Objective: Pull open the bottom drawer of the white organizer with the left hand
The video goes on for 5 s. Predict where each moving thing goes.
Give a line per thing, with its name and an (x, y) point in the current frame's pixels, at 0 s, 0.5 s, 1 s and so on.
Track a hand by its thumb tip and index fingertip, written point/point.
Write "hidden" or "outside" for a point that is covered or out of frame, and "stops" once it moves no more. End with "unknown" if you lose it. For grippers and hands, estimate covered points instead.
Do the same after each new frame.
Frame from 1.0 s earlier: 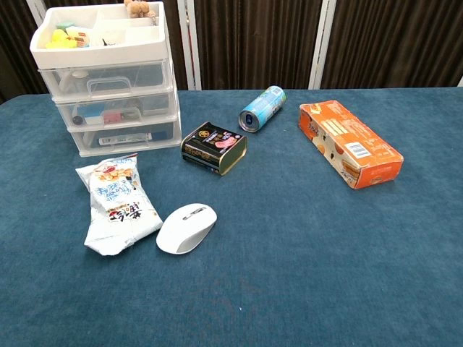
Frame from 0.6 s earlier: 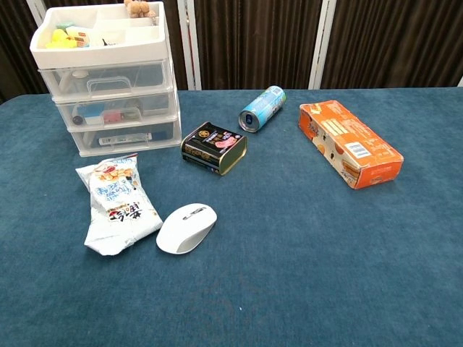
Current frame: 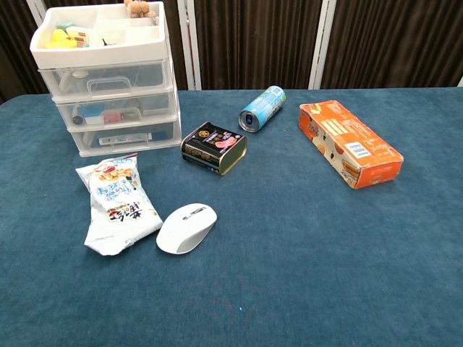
clear plastic drawer with blue and pink items: (118, 100) (118, 100) (118, 100) (118, 100) (118, 100) (118, 100) (120, 100) (125, 101) (126, 111) (127, 118) (127, 119)
left robot hand: outside outside (103, 128)/(98, 106) (128, 134)/(117, 116) (144, 134)/(130, 118) (157, 135)/(140, 120) (157, 132)/(142, 119) (160, 135)/(150, 121) (157, 148)/(152, 131) (138, 143)/(149, 133) (117, 127)/(131, 117)

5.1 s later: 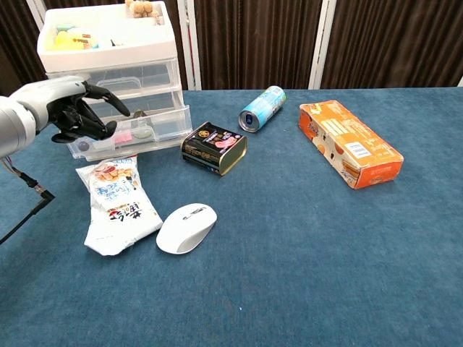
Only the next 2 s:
clear plastic drawer with blue and pink items: (127, 119) (127, 119) (129, 125) (130, 131) (130, 131)
left robot hand: (114, 124)/(129, 114) (109, 137)/(119, 128) (112, 143)/(125, 135) (100, 148)/(111, 125) (85, 154)/(90, 108)

